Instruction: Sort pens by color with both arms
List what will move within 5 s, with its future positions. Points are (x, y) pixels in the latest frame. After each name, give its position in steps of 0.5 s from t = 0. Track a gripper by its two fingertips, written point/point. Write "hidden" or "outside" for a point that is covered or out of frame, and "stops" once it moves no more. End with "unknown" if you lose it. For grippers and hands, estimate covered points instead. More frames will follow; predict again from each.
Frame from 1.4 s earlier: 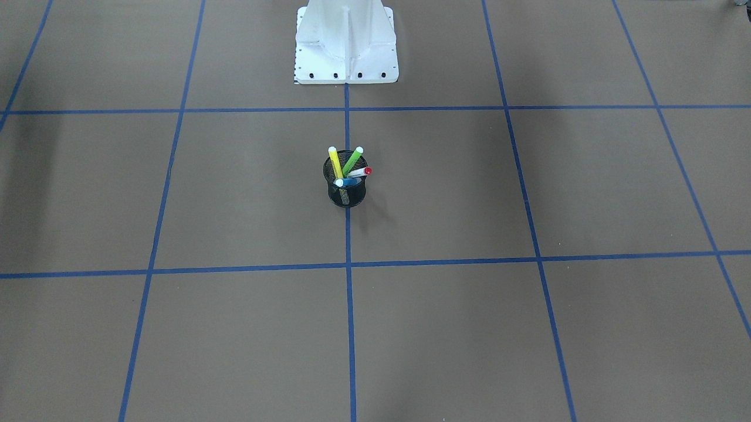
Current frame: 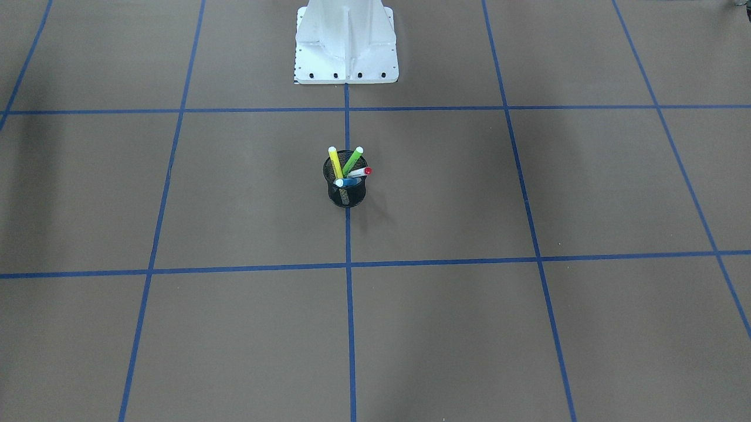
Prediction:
robot's left gripper: outside outside outside outside outside/(713, 139) (660, 172)/(609, 153) (581, 177)/(532, 162) (568, 176)/(520, 160) stops
robot's right gripper: outside outside outside outside (12, 174)/outside (93, 188)/(43, 190) (189, 184)/(140, 182) (274, 178)/(226, 177) (327, 177)/(280, 176) (356, 182)/(313, 179) (351, 178)/(319, 178)

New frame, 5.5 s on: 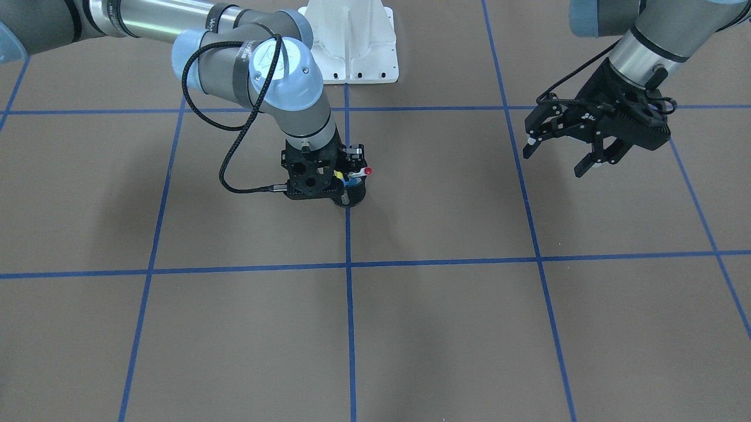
blue pen: (349, 182) (349, 182) (349, 182) (349, 182) (349, 182) hidden hidden (351, 161) (324, 184) (263, 246) (239, 298)
white pen with red cap: (356, 175) hidden hidden hidden (356, 175) (356, 174) (356, 171) (357, 159) (356, 174) stops
robot's right gripper: (347, 178)/(318, 180) (350, 186)/(326, 188) (350, 186)/(327, 188) (351, 183)/(331, 185) (349, 182)/(335, 183) (349, 181)/(339, 182) (353, 174)/(345, 175) (352, 155)/(343, 157) (325, 166)/(314, 167) (265, 228)/(253, 228) (216, 316)/(204, 315)

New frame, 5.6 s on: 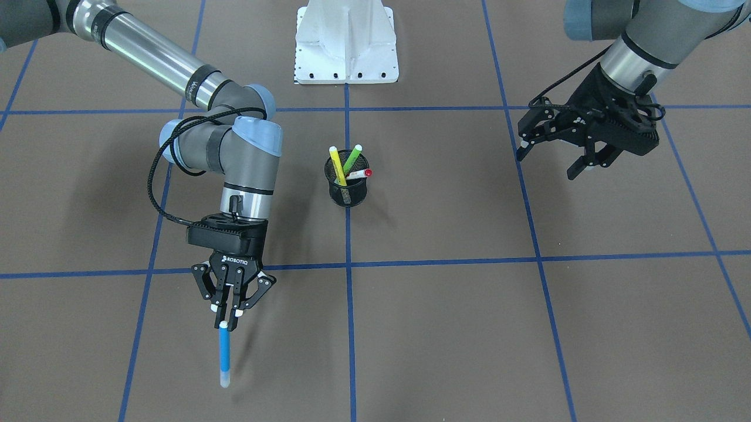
blue pen: (224, 355) (232, 346) (241, 336) (248, 328) stops
robot's left gripper: (567, 176)/(520, 159) (565, 179)/(518, 161) (565, 179)/(518, 162) (560, 178)/(513, 160) (541, 176)/(494, 158) (492, 166)/(444, 153) (437, 180)/(390, 168) (400, 176)/(356, 168) (379, 166)/(349, 160) (373, 166)/(354, 162) (378, 173)/(358, 169)
robot's right gripper: (228, 333)/(218, 331) (251, 304)/(240, 303) (265, 295)/(247, 293) (279, 296)/(239, 293) (243, 302)/(194, 297) (162, 277)/(106, 277) (59, 256)/outside outside stops

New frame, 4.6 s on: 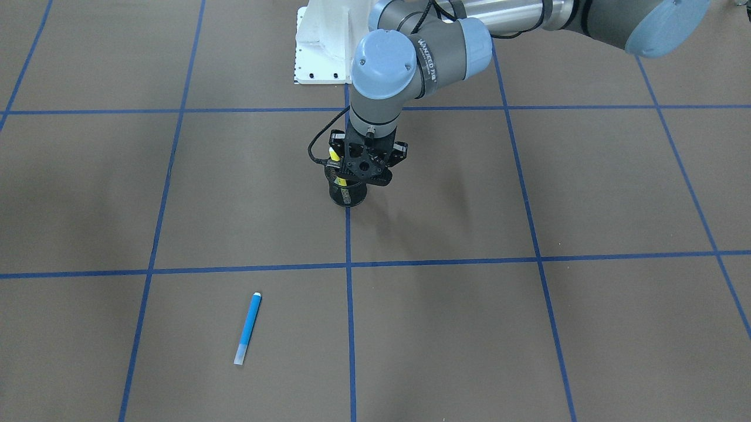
white pen with red cap: hidden hidden hidden hidden hidden hidden hidden (347, 161) (341, 169) (336, 177) (316, 233)
robot's left gripper: (375, 168)/(355, 164) (378, 174)/(358, 169) (376, 173)/(356, 169) (375, 175)/(355, 171) (372, 176)/(357, 173) (368, 174)/(359, 172) (362, 167)/(353, 165) (355, 153)/(346, 150) (357, 149)/(347, 146) (357, 156)/(346, 153) (339, 212)/(328, 209)

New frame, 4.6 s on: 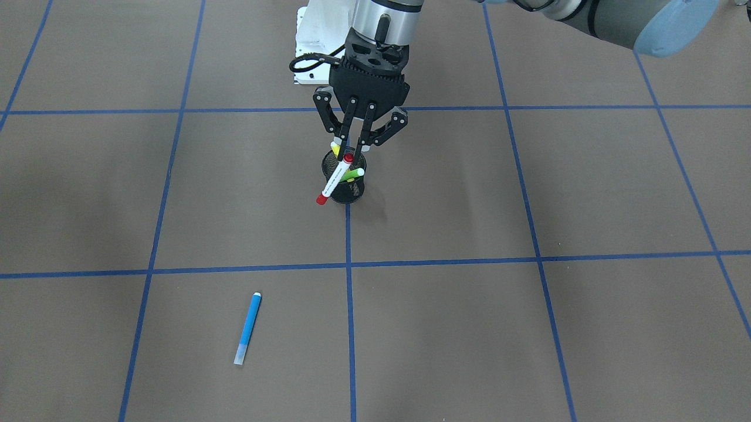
white pen with red cap: (334, 179) (310, 250) (287, 318) (280, 337) (277, 346) (280, 341) (282, 335) stops
robot's left gripper: (353, 162)/(342, 159) (336, 230)/(324, 227) (307, 297)/(296, 296) (297, 321)/(286, 320) (288, 325)/(278, 325) (290, 316)/(264, 313) (294, 304)/(242, 298) (280, 279)/(226, 270) (310, 237)/(250, 228) (441, 210)/(375, 195) (576, 220)/(510, 194)
robot's right gripper: outside outside outside outside outside outside outside (1, 222)/outside (22, 220)/outside (110, 223)/(47, 227) (198, 206)/(140, 206)

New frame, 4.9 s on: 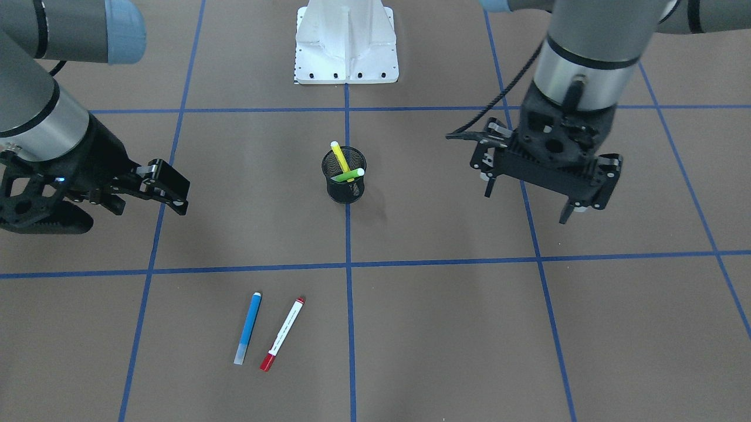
robot's left gripper: (557, 218)/(490, 194) (617, 219)/(556, 190) (631, 204)/(572, 175) (647, 199)/(587, 170) (659, 199)/(598, 170) stops
robot's right gripper: (183, 210)/(125, 211) (263, 181)/(209, 182) (326, 173)/(276, 166) (373, 183)/(328, 169) (386, 181)/(348, 164) (372, 185)/(348, 174) (369, 179)/(346, 167) (367, 179)/(350, 170) (365, 180)/(348, 172) (361, 178)/(353, 174) (356, 176)/(349, 172)

